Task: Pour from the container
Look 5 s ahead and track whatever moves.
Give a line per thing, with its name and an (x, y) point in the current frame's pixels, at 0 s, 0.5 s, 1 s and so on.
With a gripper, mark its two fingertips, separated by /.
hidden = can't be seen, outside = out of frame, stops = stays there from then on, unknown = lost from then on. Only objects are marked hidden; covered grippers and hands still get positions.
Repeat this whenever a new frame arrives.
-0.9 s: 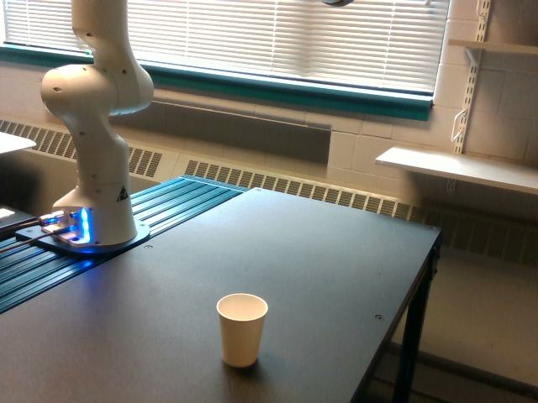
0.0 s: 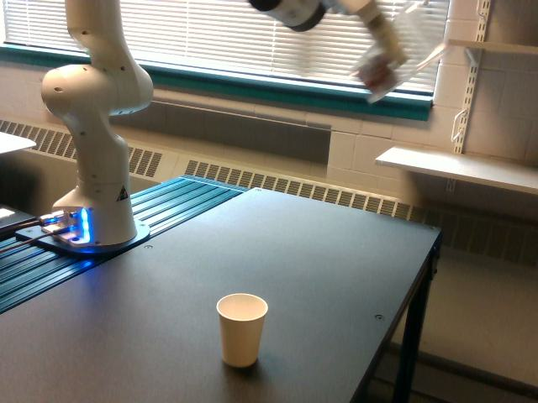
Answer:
clear plastic cup: (398, 55) (322, 104) (246, 153) (199, 202) (198, 244) (212, 246) (222, 247) (230, 244) (217, 245) (212, 245) (220, 245)
red wrapped candy: (382, 84) (309, 126) (236, 168) (194, 212) (198, 255) (214, 261) (231, 270) (252, 285) (258, 317) (261, 338) (261, 338)
red wrapped candy: (381, 77) (305, 121) (229, 164) (183, 208) (185, 247) (201, 249) (214, 251) (229, 255) (219, 259) (217, 262) hidden
red wrapped candy: (377, 83) (300, 125) (223, 168) (177, 211) (179, 249) (194, 250) (207, 250) (218, 251) (207, 256) (206, 262) hidden
red wrapped candy: (379, 71) (303, 113) (227, 156) (181, 200) (183, 239) (199, 240) (210, 241) (220, 243) (209, 247) (205, 250) (212, 255)
red wrapped candy: (375, 66) (299, 109) (224, 151) (178, 194) (180, 231) (195, 233) (207, 234) (217, 234) (207, 237) (204, 239) (216, 244)
red wrapped candy: (368, 73) (293, 115) (217, 156) (171, 198) (172, 234) (187, 236) (199, 236) (210, 234) (200, 234) (196, 234) (205, 238)
red wrapped candy: (371, 81) (293, 123) (215, 165) (167, 207) (167, 242) (180, 244) (192, 243) (204, 241) (193, 241) (189, 240) (195, 240)
gripper: (399, 54)/(400, 56) (299, 81)/(301, 82) (225, 155)/(228, 154) (187, 197)/(191, 197) (191, 241)/(196, 241) (206, 245)/(210, 244) (215, 244)/(218, 243) (222, 240)/(226, 238) (208, 240)/(212, 239) (200, 237)/(204, 235) (211, 238)/(216, 236)

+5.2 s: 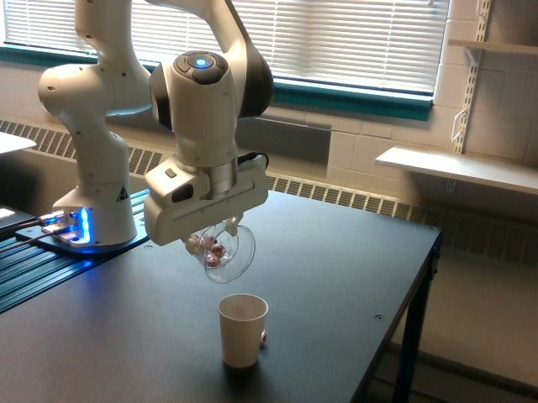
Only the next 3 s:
red wrapped candy: (213, 260) (223, 271) hidden hidden hidden hidden hidden
red wrapped candy: (218, 250) (235, 271) hidden hidden hidden hidden hidden
red wrapped candy: (207, 243) (219, 247) (235, 295) hidden hidden hidden hidden
red wrapped candy: (196, 242) (204, 246) (220, 263) (231, 304) (234, 312) stops

